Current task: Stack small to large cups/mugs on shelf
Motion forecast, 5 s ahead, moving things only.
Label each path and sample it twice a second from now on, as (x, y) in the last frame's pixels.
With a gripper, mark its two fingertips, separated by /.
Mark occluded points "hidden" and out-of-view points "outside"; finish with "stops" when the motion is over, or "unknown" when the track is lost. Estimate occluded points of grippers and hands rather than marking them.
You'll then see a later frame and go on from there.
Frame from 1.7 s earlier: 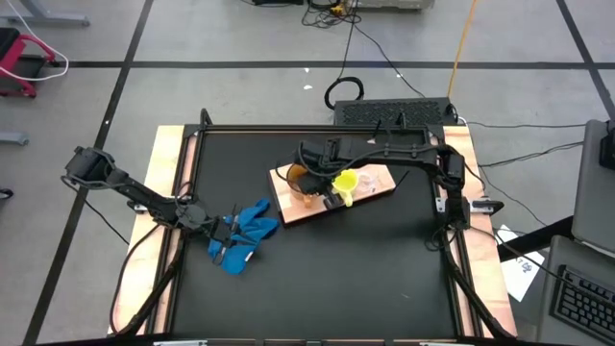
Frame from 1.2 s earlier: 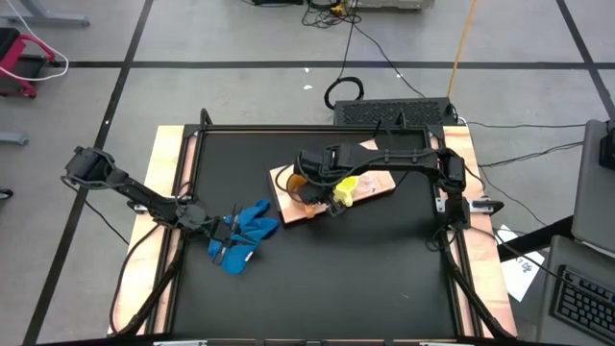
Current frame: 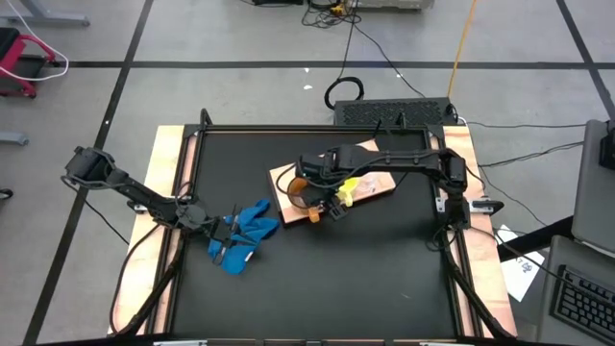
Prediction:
right gripper: (306, 193)/(314, 207) (330, 186)/(339, 198) (351, 179)/(360, 190) (359, 176)/(367, 189) (362, 176)/(368, 188) (364, 179)/(368, 187) (364, 180)/(367, 187) (364, 179)/(366, 185) (364, 179)/(367, 185) (363, 175)/(367, 186) (362, 172)/(367, 186)

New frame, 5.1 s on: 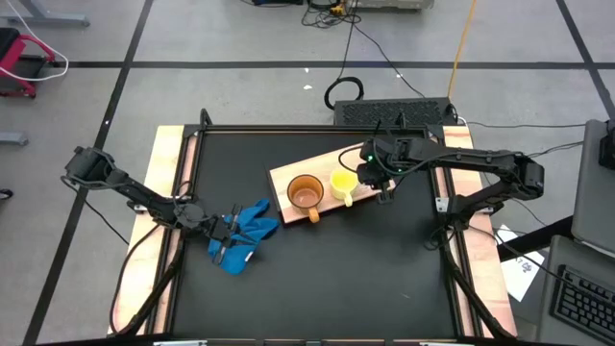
left gripper: (255, 244)/(257, 241) (255, 244)/(257, 241) (257, 235)/(258, 232) (247, 225)/(247, 222) (245, 216)/(245, 213) (248, 210)/(249, 207) (244, 212)/(245, 209) (241, 223)/(242, 220) (243, 218)/(244, 215) (246, 212)/(246, 209) (246, 212)/(246, 210)
right gripper: (362, 171)/(367, 186) (365, 159)/(366, 172) (381, 164)/(381, 170) (393, 178)/(393, 181) (391, 186)/(391, 189) (387, 190)/(387, 193) (391, 194)/(391, 197) (386, 200)/(386, 202) stops

